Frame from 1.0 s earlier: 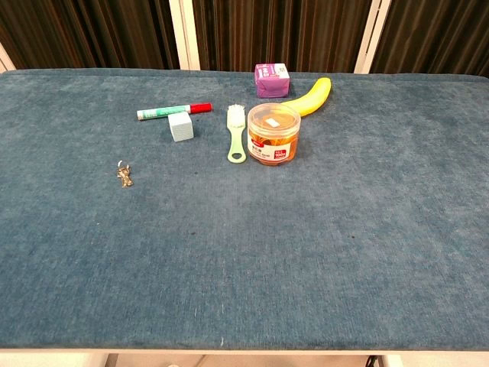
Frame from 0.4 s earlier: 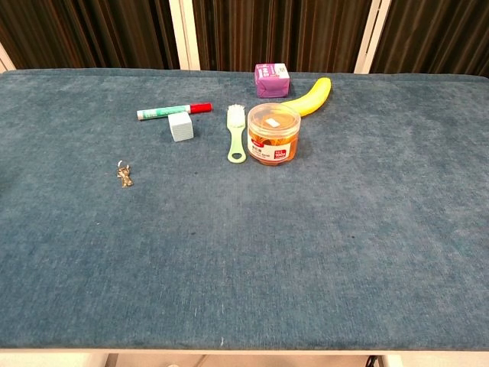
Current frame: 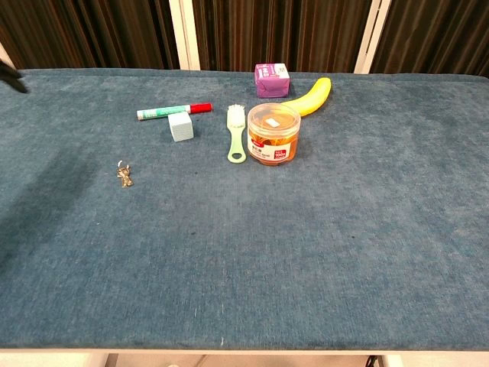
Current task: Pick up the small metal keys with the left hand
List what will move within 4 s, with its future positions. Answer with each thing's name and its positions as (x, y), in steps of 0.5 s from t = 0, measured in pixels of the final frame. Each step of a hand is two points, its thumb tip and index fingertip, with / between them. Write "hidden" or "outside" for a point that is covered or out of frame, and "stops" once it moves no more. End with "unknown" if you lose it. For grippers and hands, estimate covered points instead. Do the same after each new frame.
small metal keys: (125, 174) (125, 174) (125, 174) (125, 174) (124, 175) (119, 175) (108, 165) (97, 124) (96, 47)
left robot hand: (0, 134)/(27, 92) (92, 166)/(117, 131) (109, 182)/(128, 153) (115, 190)/(133, 164) (122, 187)/(131, 170) (119, 183)/(124, 174) (111, 174)/(111, 167) (99, 134)/(101, 127) (94, 60)/(99, 50)

